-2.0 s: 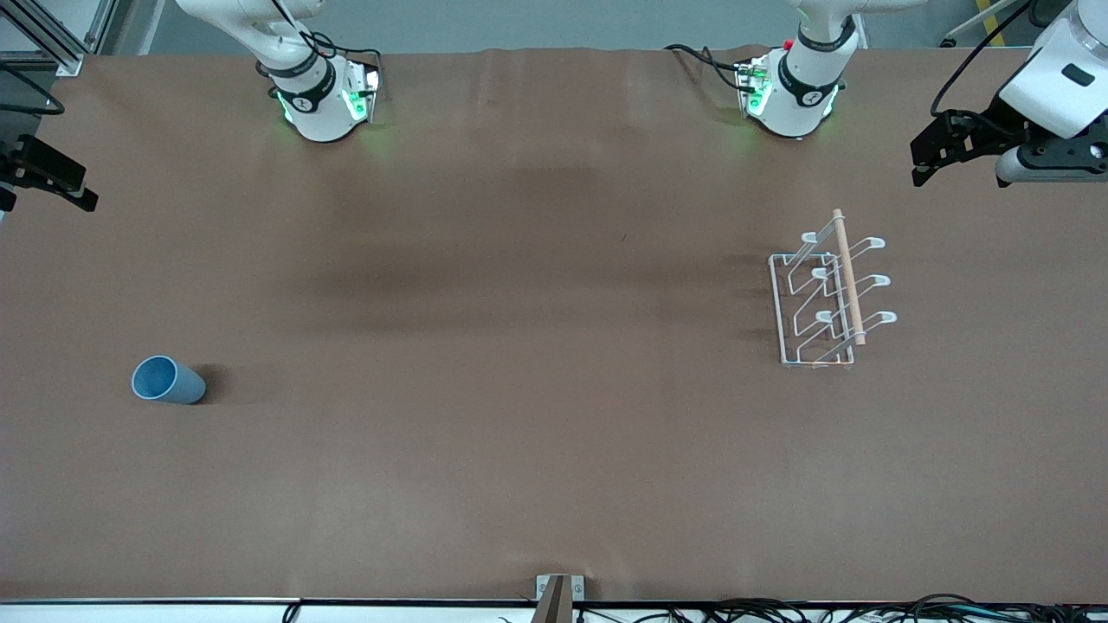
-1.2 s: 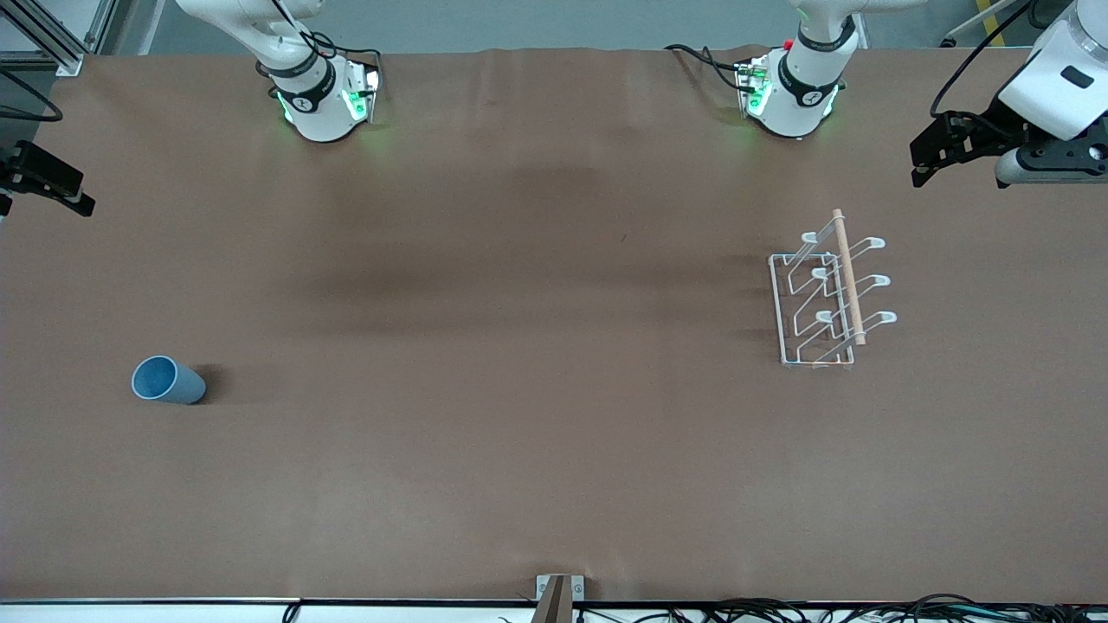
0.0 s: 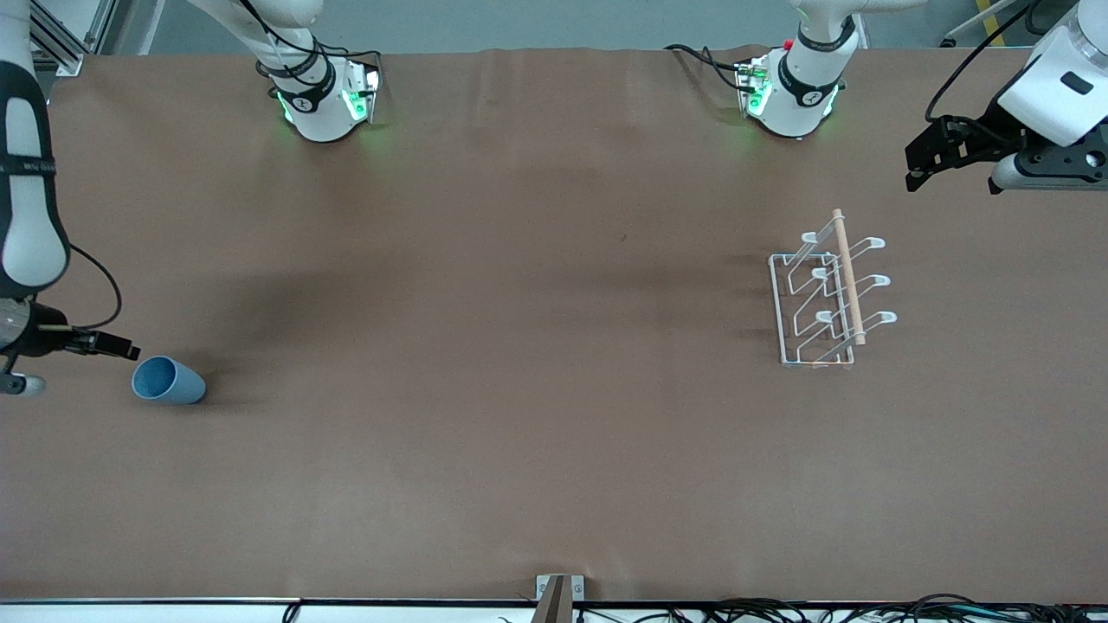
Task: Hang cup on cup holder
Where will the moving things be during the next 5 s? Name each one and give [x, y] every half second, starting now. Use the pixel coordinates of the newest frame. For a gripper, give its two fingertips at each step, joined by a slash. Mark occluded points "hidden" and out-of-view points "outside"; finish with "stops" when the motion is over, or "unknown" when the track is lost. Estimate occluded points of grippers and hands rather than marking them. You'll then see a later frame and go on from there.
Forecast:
blue cup: [168, 381] [169, 380] [183, 373] [198, 365] [256, 336] [369, 293] [451, 257] [480, 242] stops
robot's left gripper: [912, 186]/[988, 188] [912, 189]/[988, 191] [912, 189]/[989, 191] [913, 189]/[989, 191] [907, 192]/[983, 196] [788, 188]/[863, 209] [637, 155]/[701, 193] [547, 121]/[603, 167] [482, 165]/[532, 215] [474, 209]/[512, 262] [476, 224]/[506, 273]
robot's right gripper: [86, 346]/[132, 352] [115, 367]/[157, 372] [147, 376]/[166, 379] [171, 369]/[173, 369] [243, 333]/[244, 333] [360, 300]/[360, 299] [447, 262]/[447, 261] [475, 247]/[475, 246] stops

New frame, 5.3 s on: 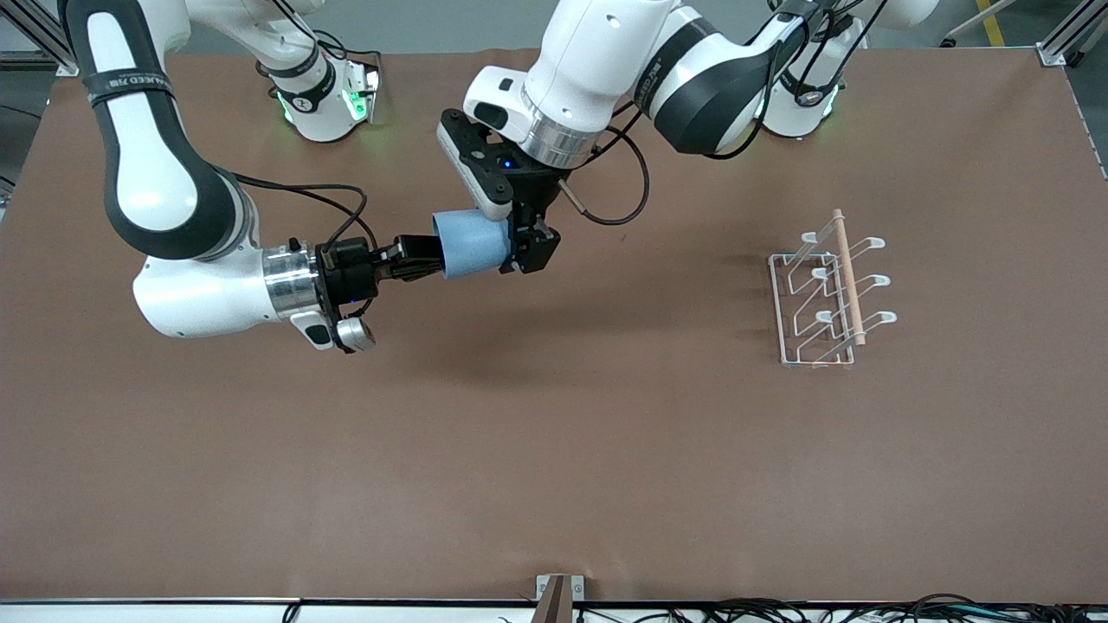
blue cup: [481, 242] [582, 276] [688, 305] [839, 284] [872, 294] [859, 293] [845, 293] [838, 294] [834, 298] [831, 301] [817, 314]
robot's left gripper: [477, 228]/[503, 272] [530, 236]/[557, 278] [691, 283]/[724, 322] [849, 259]/[884, 299] [892, 269]/[919, 309] [896, 271]/[915, 311] [874, 275]/[889, 314] [844, 280]/[857, 316] [844, 281]/[858, 317] [839, 285]/[852, 320] [835, 285]/[855, 326]
robot's right gripper: [478, 246]/[478, 245] [457, 264]/[462, 251] [336, 317]/[360, 309] [175, 326]/[225, 318] [7, 298]/[78, 293] outside/[55, 218] outside/[71, 216] outside/[70, 217] [0, 215]/[76, 217] [17, 216]/[92, 216] [15, 215]/[90, 215]

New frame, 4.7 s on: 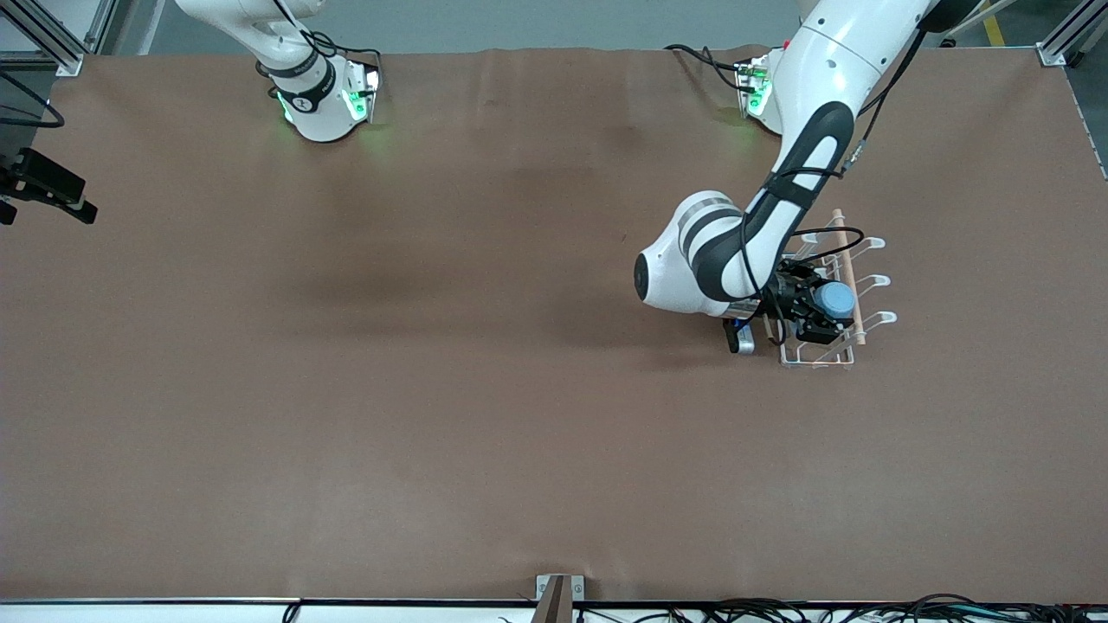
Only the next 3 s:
blue cup: [829, 303] [808, 322] stops
robot's left gripper: [840, 288]/[855, 322] [836, 288]/[859, 329] [831, 279]/[881, 312] [865, 267]/[942, 278] [878, 251]/[962, 260] [919, 223]/[1003, 228] [914, 195]/[992, 197]

